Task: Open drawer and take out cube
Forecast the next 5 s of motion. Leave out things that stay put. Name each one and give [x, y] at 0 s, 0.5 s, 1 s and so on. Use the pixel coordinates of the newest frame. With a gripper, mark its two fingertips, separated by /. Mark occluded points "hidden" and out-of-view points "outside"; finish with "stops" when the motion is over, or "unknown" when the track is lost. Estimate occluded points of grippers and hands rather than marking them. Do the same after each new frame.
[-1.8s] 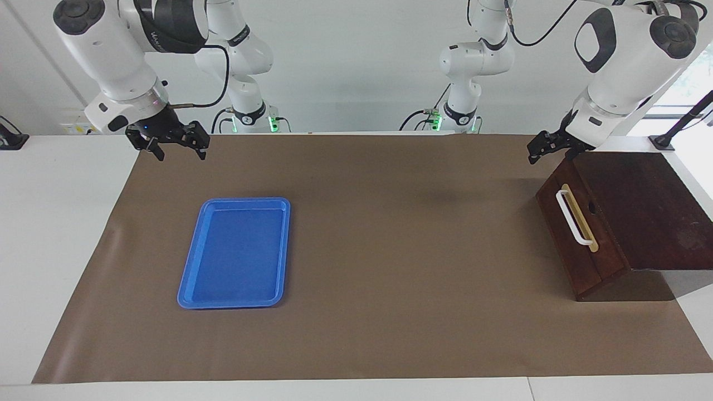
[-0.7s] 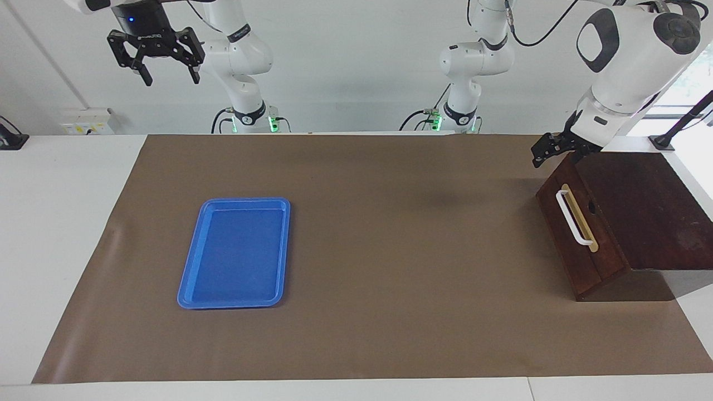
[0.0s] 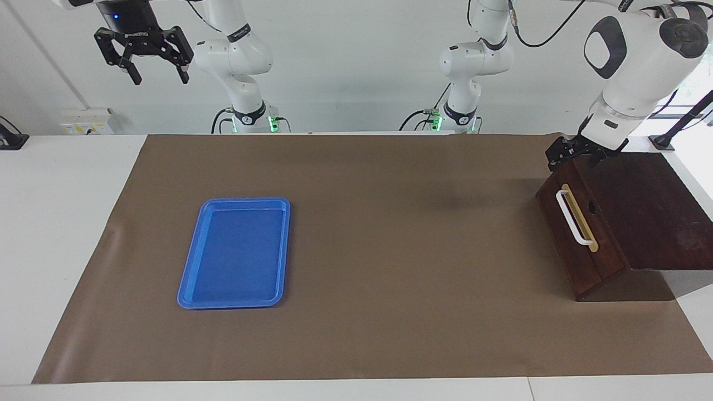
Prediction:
wooden drawer with white handle: [618, 223] [618, 223] [618, 223] [618, 223] [618, 223] [615, 223] [589, 224] [574, 225] stops
robot's left gripper: [556, 170]/[592, 166] [562, 186]/[602, 182] [553, 197]/[592, 195] [539, 209]/[576, 207] [538, 213]/[574, 211] [532, 217]/[568, 214] [500, 220]/[534, 217] [477, 216]/[511, 213] [475, 216]/[509, 213] [471, 216]/[505, 213] [507, 205]/[537, 192]
robot's right gripper: [145, 82]/[189, 81] [140, 77]/[185, 76] [130, 83]/[173, 83] [135, 143]/[177, 143] [143, 180]/[183, 179] [155, 182]/[192, 182] [148, 186]/[187, 185] [158, 190]/[194, 195] [202, 198]/[230, 212] [249, 192]/[260, 217] [274, 189]/[279, 218]

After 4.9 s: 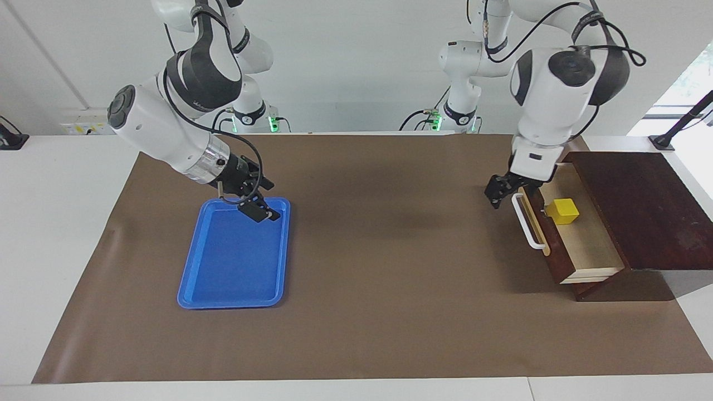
yellow cube: [563, 211] [563, 211] [563, 211] [563, 211] [570, 208] [576, 203] [535, 190] [434, 186] [394, 178] stops
robot's left gripper: [495, 206]/[528, 195] [577, 209]/[577, 182] [583, 221]/[568, 193] [586, 227]/[567, 201] [577, 226]/[563, 207] [594, 211]/[581, 195] [528, 204]/[516, 186] [430, 192]/[424, 175] [405, 188]/[400, 172] stops
robot's right gripper: [272, 189]/[277, 218] [293, 190]/[296, 219] [295, 189]/[298, 218] [291, 191]/[295, 219] [290, 189]/[294, 217] [295, 201]/[303, 230] [320, 198]/[330, 226] [319, 201]/[328, 230] [334, 202]/[341, 231] [349, 196]/[352, 228] [363, 179]/[368, 208]

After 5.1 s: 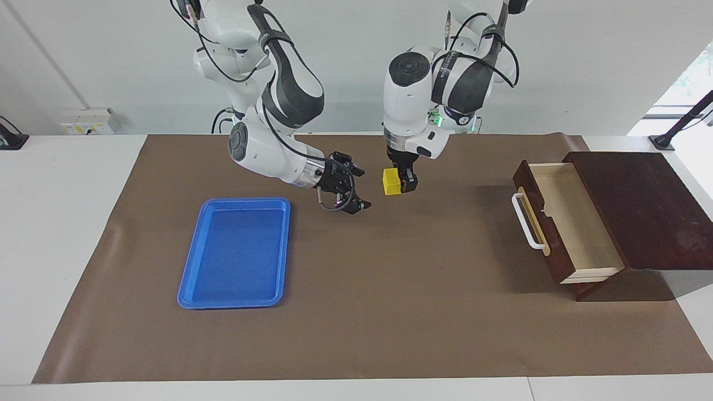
yellow cube: [392, 182] [391, 185] [392, 189] [392, 190] [392, 190] [388, 189] [388, 188] [386, 187] [385, 186] [385, 186] [375, 190]
robot's left gripper: [405, 192]/[399, 176] [404, 196]/[396, 180] [407, 200]/[397, 185] [406, 200]/[397, 185] [404, 199]/[395, 184] [400, 198]/[392, 183] [400, 198]/[392, 183] [398, 197]/[391, 182] [397, 197]/[390, 181] [398, 199]/[389, 177] [430, 211]/[419, 184]
robot's right gripper: [363, 176]/[369, 205] [376, 175]/[381, 204] [386, 174]/[390, 202] [385, 174]/[389, 203] [380, 176]/[387, 203] [377, 177]/[386, 203] [378, 177]/[386, 202] [379, 178]/[386, 201] [382, 184]/[386, 199] [382, 183]/[386, 199] [375, 187]/[379, 203]

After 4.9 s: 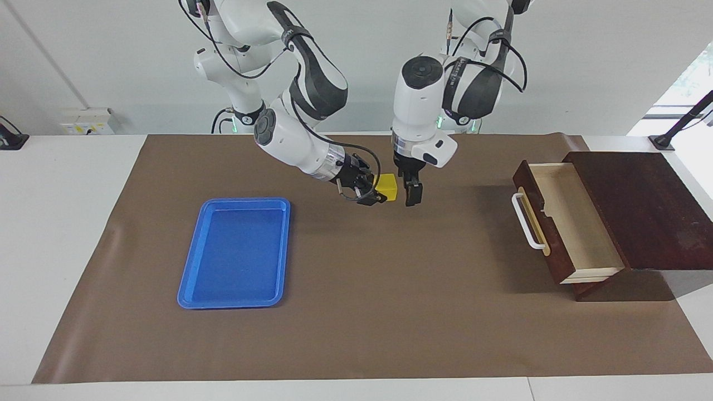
wooden drawer with white handle: [574, 225] [574, 225] [575, 225] [595, 224] [610, 223] [618, 223] stops
yellow cube: [385, 187] [302, 211] [234, 222] [233, 236] [237, 236] stops
robot's left gripper: [419, 208]/[410, 180] [521, 230]/[498, 203] [550, 234]/[528, 207] [569, 232]/[555, 203] [593, 230]/[579, 201] [587, 229]/[577, 201] [558, 197]/[572, 174] [540, 169]/[572, 160] [534, 163]/[569, 158] stops
robot's right gripper: [378, 186]/[382, 201] [303, 208]/[306, 225] [219, 223]/[216, 239] [233, 233]/[230, 249] [240, 233]/[238, 248] [243, 230]/[242, 248] [232, 219]/[233, 244] [200, 186]/[213, 206] [166, 158]/[194, 169] [159, 156]/[195, 158] [159, 159]/[198, 159]

